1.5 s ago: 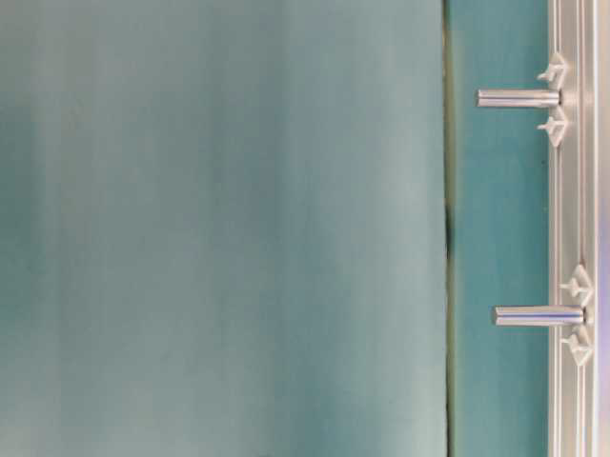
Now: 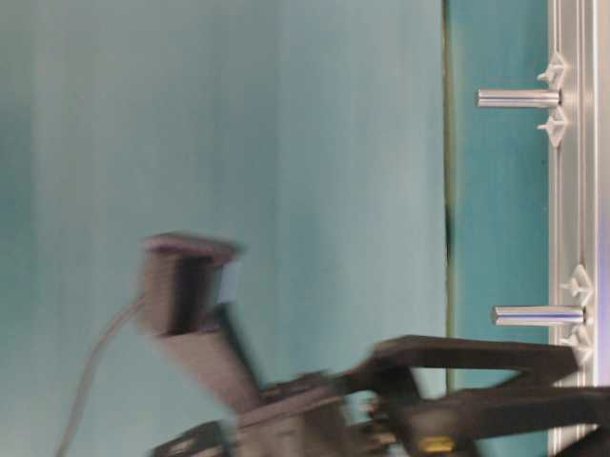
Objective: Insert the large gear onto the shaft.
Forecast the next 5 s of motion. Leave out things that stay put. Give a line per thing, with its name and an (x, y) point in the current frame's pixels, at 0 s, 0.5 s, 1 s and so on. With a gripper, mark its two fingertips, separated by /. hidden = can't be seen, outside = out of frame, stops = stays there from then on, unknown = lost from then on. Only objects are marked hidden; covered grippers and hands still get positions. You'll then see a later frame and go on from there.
large blue gear: hidden hidden hidden hidden hidden hidden hidden hidden (608, 289) (547, 225) (418, 158)
robot's left gripper: (542, 335)/outside outside outside outside outside outside outside outside outside (464, 184)/(521, 205) (322, 125)/(357, 150)

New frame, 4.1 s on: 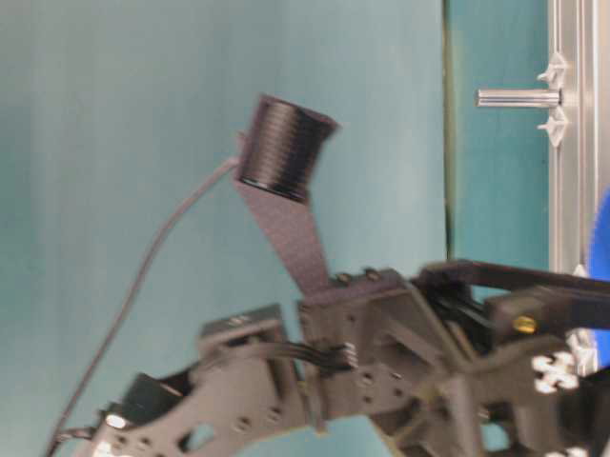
large blue gear: (608, 281) (533, 213) (395, 146) (460, 93) (480, 88) (480, 88) (479, 89) (479, 87) (480, 88) (482, 95) (479, 100)
robot's left gripper: outside (430, 171)/(479, 190) (316, 114)/(352, 140) (380, 55)/(432, 69) (406, 49)/(459, 59) (401, 58)/(451, 71) (403, 63)/(454, 78) (406, 66)/(456, 77) (421, 85)/(469, 86) (423, 105)/(472, 108) (405, 92)/(455, 93)

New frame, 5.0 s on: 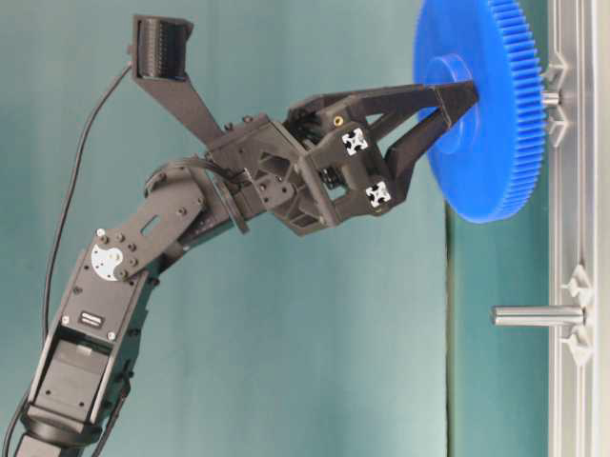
large blue gear: (479, 100) (479, 99) (479, 98) (482, 96) (513, 97) (544, 98) stops
robot's left gripper: (405, 92)/(455, 93) (405, 85)/(455, 85) (399, 82)/(447, 80) (418, 74)/(471, 73) (416, 86)/(467, 89) (401, 63)/(451, 63) (302, 75)/(335, 72) (263, 173)/(277, 170) (253, 253)/(265, 268) (220, 358)/(226, 396) outside

